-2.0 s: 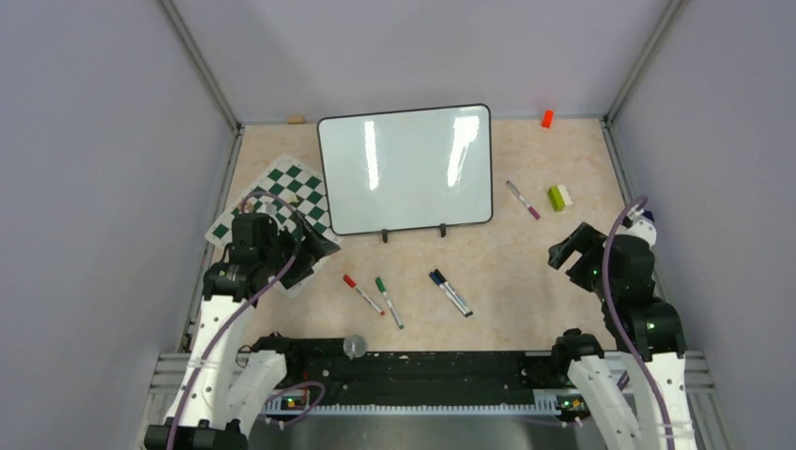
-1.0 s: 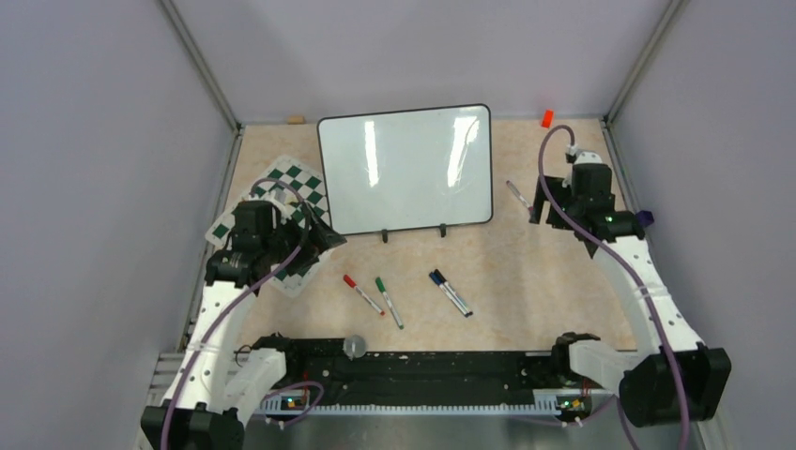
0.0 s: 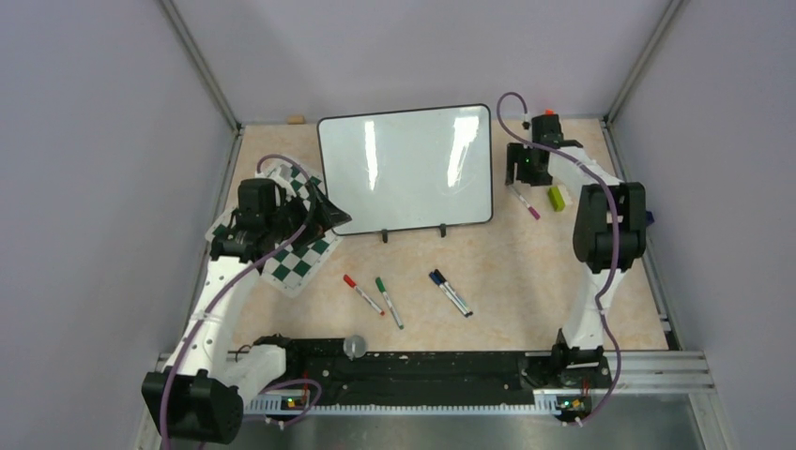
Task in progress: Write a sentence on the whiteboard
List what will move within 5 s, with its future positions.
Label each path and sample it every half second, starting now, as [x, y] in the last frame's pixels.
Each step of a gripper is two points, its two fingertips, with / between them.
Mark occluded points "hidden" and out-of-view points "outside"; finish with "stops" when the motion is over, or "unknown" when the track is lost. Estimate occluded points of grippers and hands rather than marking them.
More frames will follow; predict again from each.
magenta marker with white barrel: [522, 199] [525, 194] [529, 190] [492, 194] [452, 199] [440, 200] [434, 200] [422, 213] [419, 231] [422, 240] [422, 244]
magenta marker cap: [534, 213] [530, 211] [526, 208] [489, 218] [451, 226] [440, 227] [433, 227] [409, 238] [402, 250] hidden hidden
robot's left gripper: [324, 234]/[349, 217] [323, 225]/[347, 209] [339, 226]/[357, 211] [382, 227]/[398, 220] [420, 224]/[435, 226] [431, 227]/[446, 229] [439, 227]/[439, 228] [409, 244]/[410, 245] [402, 256]/[403, 258] [402, 264]/[403, 266] [404, 264]/[405, 266]
robot's right gripper: [507, 183]/[530, 185] [521, 195]/[525, 195] [530, 189]/[531, 190] [495, 182]/[496, 182] [448, 192]/[449, 192] [439, 196]/[439, 196] [432, 194]/[444, 197] [422, 184]/[446, 183] [410, 228]/[424, 228] [416, 241]/[425, 241] [411, 254]/[418, 253]

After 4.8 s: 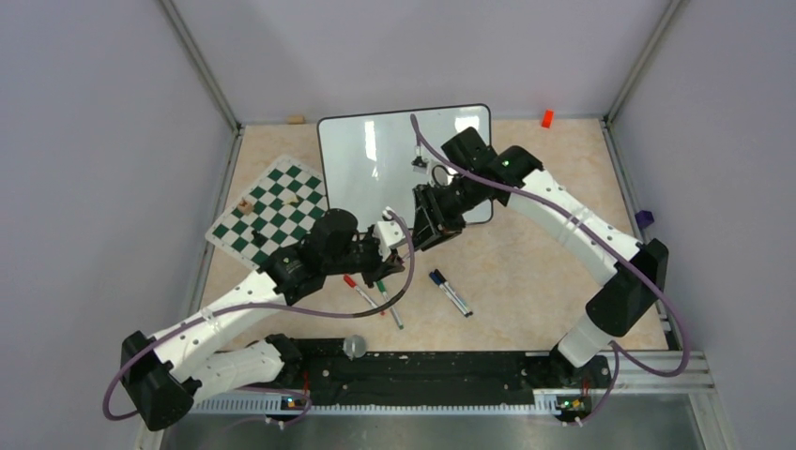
magenta marker with white barrel: [423, 242] [422, 246] [422, 246] [424, 247] [427, 250] [462, 231] [486, 211] [485, 204] [475, 208] hidden hidden
robot's left gripper: [403, 264]/[404, 266] [404, 266]/[405, 268] [404, 267]/[405, 269] [402, 268]/[403, 270] [403, 261]/[404, 263] [383, 280]/[384, 282] [355, 275]/[357, 275] [313, 266]/[314, 264] [322, 275]/[324, 274] [315, 290]/[329, 279] [310, 270]/[331, 253]
robot's right gripper: [411, 250]/[420, 249] [408, 260]/[414, 260] [406, 262]/[415, 261] [412, 263]/[413, 263] [419, 256]/[420, 256] [457, 239]/[458, 239] [483, 211]/[485, 212] [478, 203]/[479, 204] [471, 208]/[472, 209] [466, 204]/[467, 204] [480, 192]/[482, 193]

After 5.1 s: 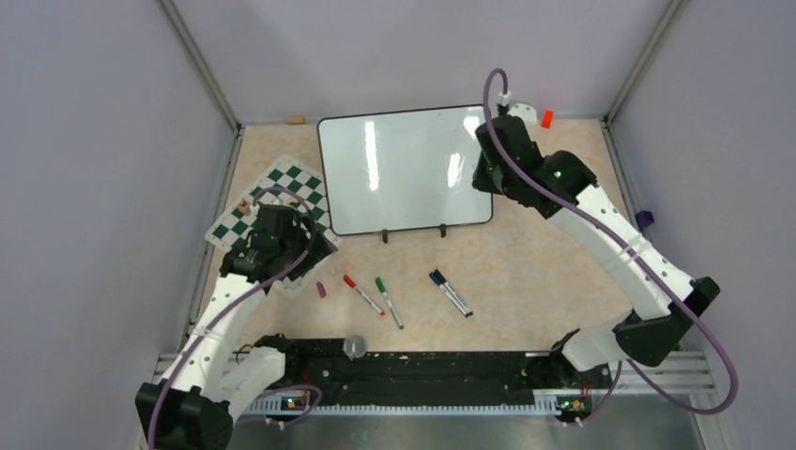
magenta marker with white barrel: hidden hidden hidden hidden [458, 202] [449, 199] [448, 190] [446, 174] [447, 166] stops
robot's left gripper: [312, 265]/[334, 248] [320, 260]/[343, 245] [323, 257]/[350, 242] [321, 245]/[349, 230] [313, 195]/[340, 179] [294, 175]/[315, 157] [297, 162]/[318, 150] [315, 159]/[329, 150] [318, 155]/[331, 149] [323, 155]/[329, 153] [328, 145]/[330, 146]
robot's right gripper: [478, 175]/[480, 176] [493, 205]/[495, 205] [496, 200]/[498, 200] [479, 197]/[481, 197] [444, 206]/[445, 205] [441, 202]/[443, 202] [441, 194]/[443, 194] [440, 177]/[441, 177] [441, 168]/[443, 167] stops

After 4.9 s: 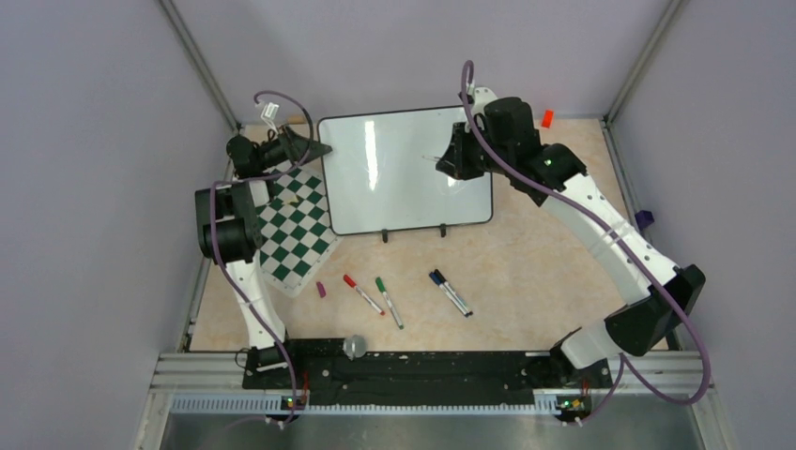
whiteboard: [405, 169] [405, 169] [408, 172] [418, 174] [426, 176] [427, 178] [427, 180] [428, 181] [428, 182] [430, 184] [433, 192]
robot's left gripper: [328, 145]/[330, 146] [331, 146]/[332, 147] [333, 150]/[333, 150] [343, 162]/[343, 162] [355, 174]/[355, 174] [354, 174]/[354, 175] [356, 186]/[356, 187] [362, 198]/[360, 200] [363, 200]/[363, 202] [360, 188]/[360, 188] [362, 186]/[361, 187]
robot's right gripper: [440, 164]/[442, 164] [440, 163]/[442, 162] [439, 161]/[441, 160] [443, 160]/[445, 160] [449, 158]/[451, 157] [450, 159]/[452, 159] [486, 128]/[488, 128] [529, 110]/[531, 110] [518, 124]/[519, 124] [496, 156]/[498, 157] [503, 166]/[504, 167]

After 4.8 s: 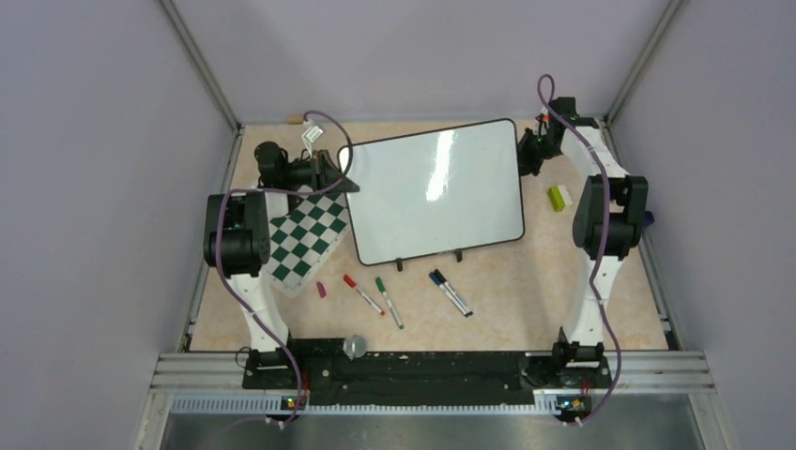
magenta marker with white barrel: hidden hidden hidden hidden hidden [553, 92] [509, 97] [474, 107] hidden hidden hidden
robot's left gripper: [360, 186]/[360, 187] [361, 184]/[360, 186] [349, 192]/[350, 195] [351, 196]/[353, 200] [362, 203]/[362, 207] [366, 214]/[365, 217] [367, 205]/[367, 205] [372, 206]/[372, 206] [372, 210]/[372, 210] stops
robot's right gripper: [498, 173]/[499, 174] [527, 153]/[528, 154] [562, 125]/[564, 126] [575, 110]/[576, 111] [571, 104]/[572, 106] [543, 92]/[545, 93] [499, 100]/[500, 100] [457, 111]/[459, 111] [439, 125]/[441, 125] [431, 139]/[433, 139] [404, 146]/[406, 146]

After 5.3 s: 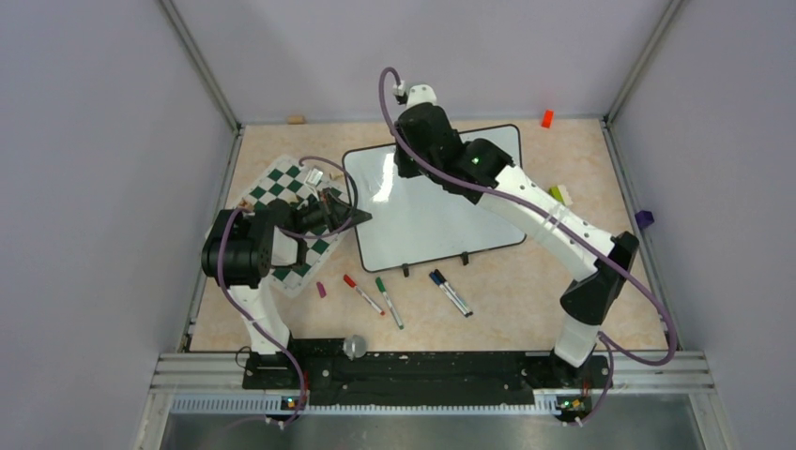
robot's right gripper: [397, 158]/[400, 157] [419, 158]/[421, 158] [391, 167]/[393, 166] [375, 166]/[377, 165] [368, 169]/[370, 168] [366, 170]/[367, 169] [367, 166]/[369, 165] [366, 163]/[368, 162] [366, 164]/[367, 163] [366, 172]/[368, 172] [371, 184]/[373, 183]

